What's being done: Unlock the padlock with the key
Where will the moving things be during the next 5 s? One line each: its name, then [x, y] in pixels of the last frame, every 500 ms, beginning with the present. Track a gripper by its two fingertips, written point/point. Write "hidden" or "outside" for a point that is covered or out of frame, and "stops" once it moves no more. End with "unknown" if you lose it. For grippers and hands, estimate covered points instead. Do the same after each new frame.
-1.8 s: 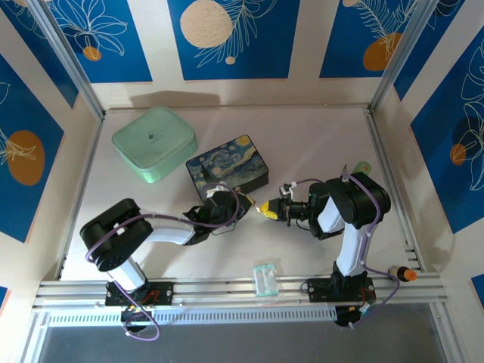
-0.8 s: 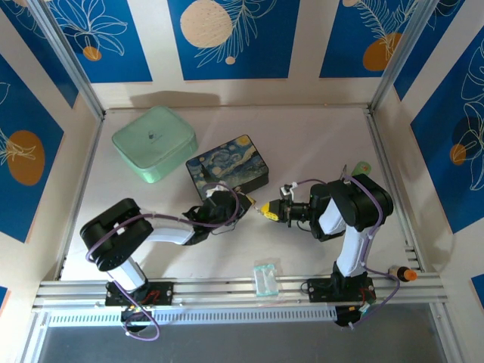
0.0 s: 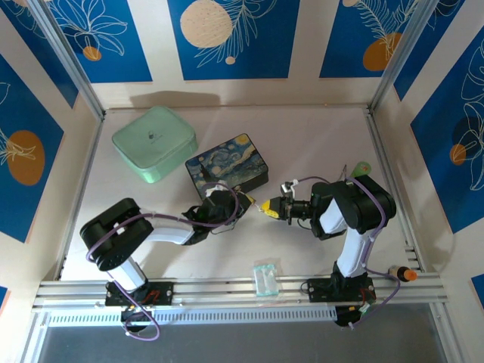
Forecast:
Starry Night tin box: [227, 169] [226, 169] [226, 168] [226, 168] [225, 167] [225, 166] [225, 166] [225, 166] [229, 169] [234, 172] [236, 172]
small silver key: [259, 207] [259, 205] [258, 204] [258, 203] [258, 203] [258, 202] [257, 201] [256, 197] [259, 205] [263, 212] [265, 217]
robot's right gripper: [262, 206]/[262, 206] [261, 204]/[261, 204] [262, 202]/[262, 202] [262, 201]/[262, 201] [261, 201]/[261, 201] [261, 200]/[261, 200] [259, 199]/[259, 200] [257, 197]/[257, 197] [259, 196]/[259, 196] [260, 197]/[260, 197] [262, 207]/[262, 207]

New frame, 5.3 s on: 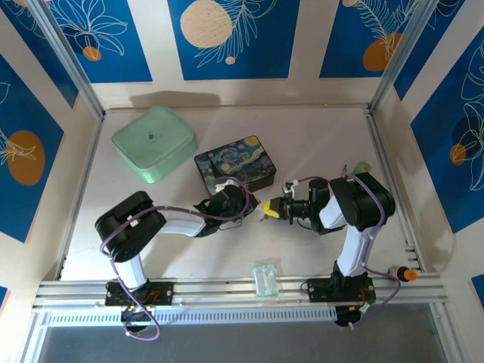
small silver key: [265, 217] [265, 217] [264, 218] [263, 224] [262, 235] [262, 235] hidden hidden hidden hidden hidden
robot's left gripper: [255, 201]/[255, 201] [249, 205]/[253, 202] [233, 215]/[243, 209] [226, 217]/[237, 212] [226, 222]/[241, 216] [223, 222]/[240, 216] [220, 222]/[238, 216] [219, 223]/[235, 217] [227, 228]/[235, 220] [236, 229]/[239, 219] [237, 226]/[238, 220]
robot's right gripper: [263, 206]/[263, 207] [267, 205]/[267, 205] [264, 210]/[267, 211] [263, 220]/[266, 221] [260, 228]/[275, 228] [262, 230]/[271, 229] [261, 236]/[266, 235] [262, 237]/[264, 236] [256, 234]/[256, 234] [246, 228]/[246, 228] [242, 226]/[242, 226]

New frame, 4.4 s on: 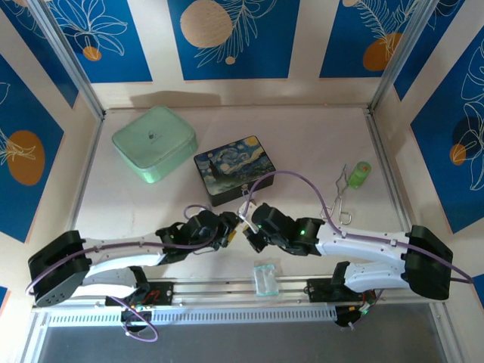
small silver key: hidden hidden hidden [234, 218] [237, 211] [239, 201] [237, 198] [238, 198] [238, 199] [247, 196] [258, 196]
robot's left gripper: [235, 230]/[240, 220] [236, 226]/[238, 220] [237, 224]/[237, 224] [228, 211]/[228, 211] [231, 205]/[231, 205] [233, 194]/[233, 194] [233, 193]/[233, 193] [234, 193]/[234, 193] [233, 193]/[234, 193] [225, 193]/[233, 191] [223, 201]/[240, 197]
robot's right gripper: [247, 229]/[247, 228] [243, 226]/[243, 226] [240, 229]/[244, 223] [252, 202]/[271, 198] [253, 212]/[259, 216] [243, 202]/[244, 203] [241, 196]/[242, 196] [241, 195]/[241, 195] [241, 196]/[241, 196] [245, 194]/[245, 194] [271, 195]/[271, 195]

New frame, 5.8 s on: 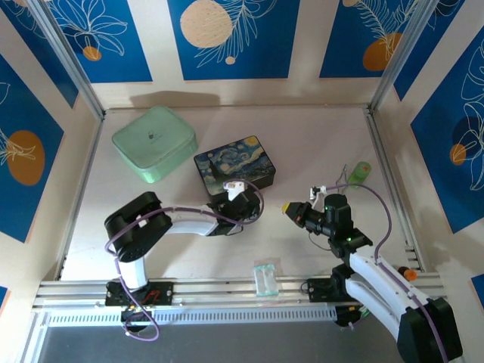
small silver key: [282, 208] [279, 211] [271, 214] [262, 212] [258, 209] stops
robot's right gripper: [285, 207]/[285, 207] [283, 210]/[284, 210] [275, 212]/[275, 212] [267, 212]/[267, 213] [263, 211]/[263, 211] [264, 206]/[264, 206] [263, 209]/[263, 209] [261, 208]/[261, 208] [257, 206]/[257, 207] [256, 204]/[258, 209] [265, 210]/[265, 211]

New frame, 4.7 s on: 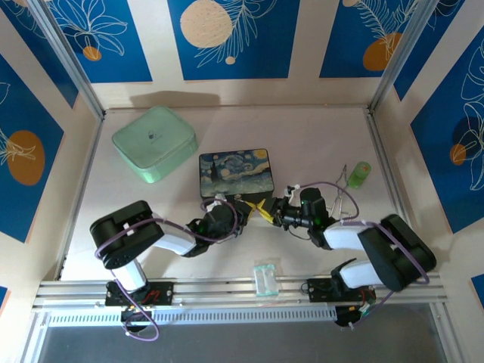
Starry Night tin box: [236, 178] [235, 179] [235, 180] [237, 182] [232, 186] [228, 188] [229, 188] [230, 187] stops
small brass padlock: [247, 205] [246, 207] [246, 209] [244, 212] [236, 218] [230, 222] [231, 221] [233, 219] [236, 217] [237, 217] [240, 222]
small silver key: [256, 209] [255, 211] [254, 213] [252, 218] [242, 225] [236, 229] [236, 228] [239, 226] [243, 224] [245, 223] [246, 229]
robot's left gripper: [252, 208]/[252, 207] [250, 210]/[250, 209] [250, 213]/[250, 212] [247, 216]/[248, 215] [234, 224]/[234, 223] [233, 226]/[234, 225] [234, 226]/[235, 225] [236, 224]/[236, 224] [239, 222]/[239, 221] [239, 223]/[240, 222] [242, 227]/[242, 226]
robot's right gripper: [259, 205]/[261, 209] [262, 212]/[263, 213] [262, 210]/[263, 211] [254, 228]/[267, 219] [250, 232]/[258, 220] [240, 236]/[246, 224] [240, 228]/[242, 224] [242, 229]/[242, 228] [245, 227]/[249, 225] [248, 226]/[255, 225] [253, 220]/[262, 220]

